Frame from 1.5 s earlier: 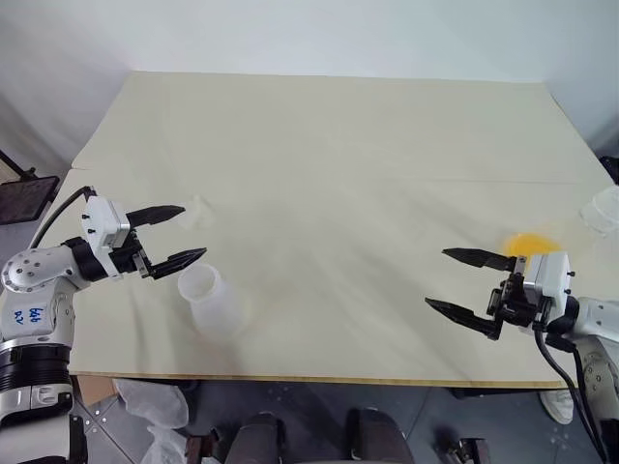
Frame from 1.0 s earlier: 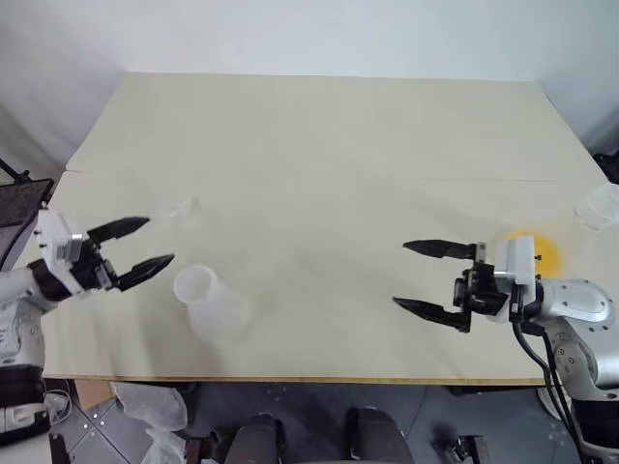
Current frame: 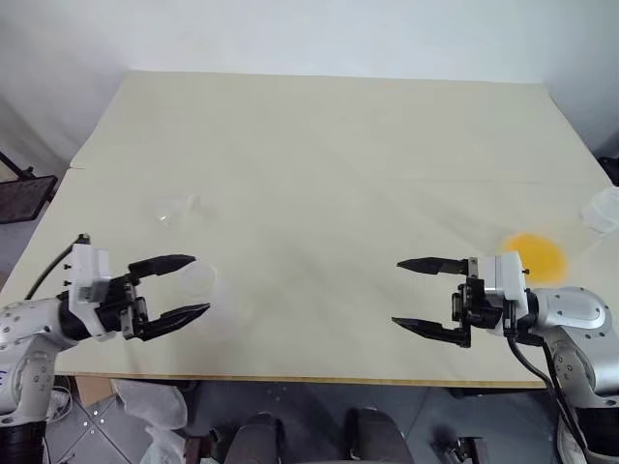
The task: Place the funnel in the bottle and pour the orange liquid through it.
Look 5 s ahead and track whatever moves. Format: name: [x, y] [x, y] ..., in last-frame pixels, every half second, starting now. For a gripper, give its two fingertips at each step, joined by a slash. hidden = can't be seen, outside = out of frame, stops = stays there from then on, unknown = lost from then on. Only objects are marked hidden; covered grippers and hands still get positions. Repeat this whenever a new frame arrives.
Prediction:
frosted plastic conical flask: [212, 303] [278, 275] [344, 247] [393, 227] [372, 222] [366, 219] stops
clear funnel: [190, 209] [190, 209] [190, 209] [190, 209] [190, 209] [190, 209] [196, 208] [211, 207] stops
left gripper: [196, 258]/[211, 305] [273, 232]/[286, 275] [349, 205]/[361, 245] [406, 190]/[416, 227] [386, 189]/[396, 223] [367, 182]/[379, 221] [281, 191]/[301, 227] [169, 234]/[206, 258] [157, 247]/[200, 266] [180, 225]/[222, 238] [202, 203]/[245, 211]
right gripper: [397, 264]/[391, 318] [431, 267]/[412, 315] [466, 269]/[434, 312] [493, 270]/[450, 307] [493, 264]/[446, 300] [481, 261]/[437, 298] [446, 252]/[411, 294] [403, 243]/[380, 288] stops

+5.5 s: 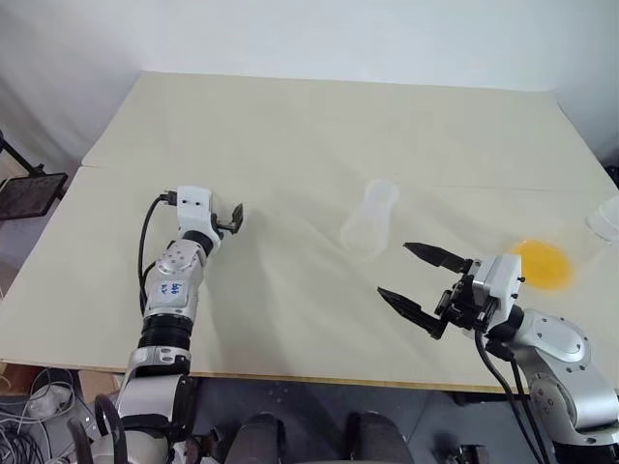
clear funnel: [215, 207] [213, 201] [232, 188] [211, 198] [214, 201] [215, 201] [217, 199] [221, 182] [318, 148] [365, 164] [382, 179]
left gripper: [198, 197]/[242, 203] [204, 201]/[214, 202] [240, 164]/[246, 171] [262, 133]/[273, 151] [195, 192]/[236, 208] [198, 195]/[237, 200] [210, 194]/[234, 196] [219, 175]/[226, 177] [320, 153]/[320, 160] [364, 165]/[361, 172] [384, 185]/[380, 192]
right gripper: [403, 245]/[377, 287] [402, 244]/[375, 286] [421, 246]/[391, 287] [443, 251]/[405, 289] [433, 243]/[399, 285] [424, 239]/[395, 283] [416, 241]/[391, 289] [420, 246]/[394, 292] [473, 249]/[433, 288] [489, 254]/[441, 289] [498, 246]/[445, 277]

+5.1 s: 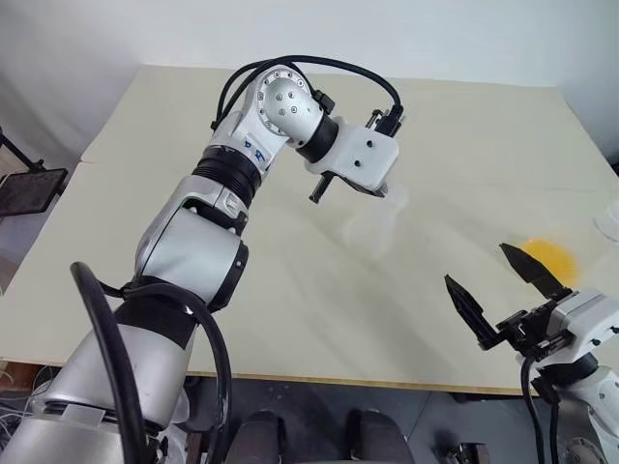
large clear plastic bottle: [563, 239] [563, 239] [563, 239] [563, 239] [563, 239] [563, 239] [560, 232] [535, 178] [482, 158] [465, 146] [459, 134]
left gripper: [388, 189]/[384, 196] [415, 148]/[387, 204] [307, 167]/[309, 213] [299, 190]/[303, 233] [304, 195]/[308, 240] [304, 198]/[309, 242] [304, 202]/[310, 246] [304, 204]/[311, 247] [301, 203]/[315, 245] [302, 202]/[319, 243] [302, 201]/[322, 242]
right gripper: [500, 244]/[446, 275] [487, 246]/[434, 276] [617, 278]/[546, 283] [617, 258]/[576, 261] [617, 222]/[586, 229] [617, 196]/[573, 204] [617, 190]/[576, 197] [583, 133]/[533, 141] [476, 126]/[443, 160] [436, 124]/[416, 167] [419, 120]/[406, 166]

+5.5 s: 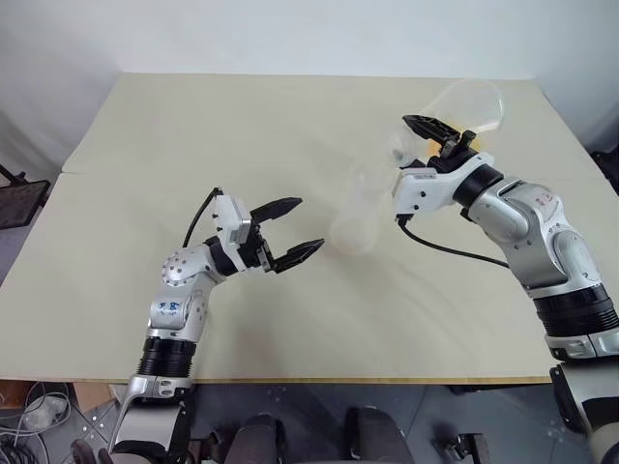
large clear plastic bottle: [453, 123] [449, 112] [452, 108] [452, 105] [453, 104] [454, 102] [457, 96] stops

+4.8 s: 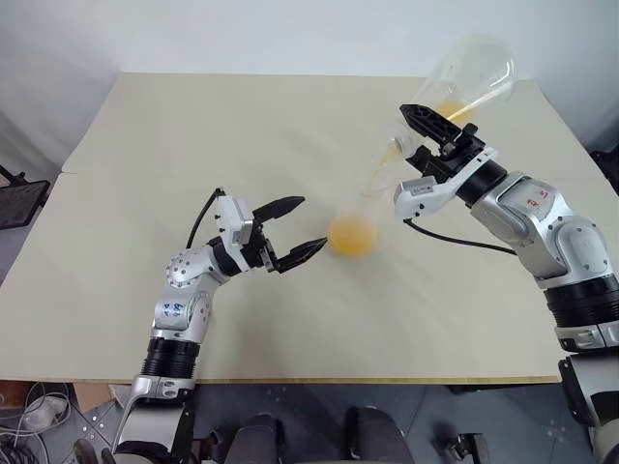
large clear plastic bottle: [458, 91] [457, 93] [456, 95] [454, 94] [453, 93] [452, 91] [462, 100] [496, 121] [509, 161] [509, 200] [509, 239]
left gripper: [306, 198]/[328, 238] [307, 198]/[329, 238] [308, 197]/[330, 238] [309, 197]/[331, 238] [309, 197]/[332, 237] [309, 196]/[332, 237] [309, 196]/[332, 237] [308, 195]/[330, 236] [303, 196]/[326, 237] [298, 197]/[319, 238] [292, 199]/[313, 239]
right gripper: [399, 107]/[402, 157] [399, 110]/[403, 159] [398, 114]/[403, 162] [396, 116]/[403, 163] [394, 115]/[401, 162] [392, 114]/[399, 161] [426, 102]/[420, 143] [519, 73]/[479, 100] [559, 103]/[513, 120] [578, 134]/[529, 151] [598, 164]/[546, 181]

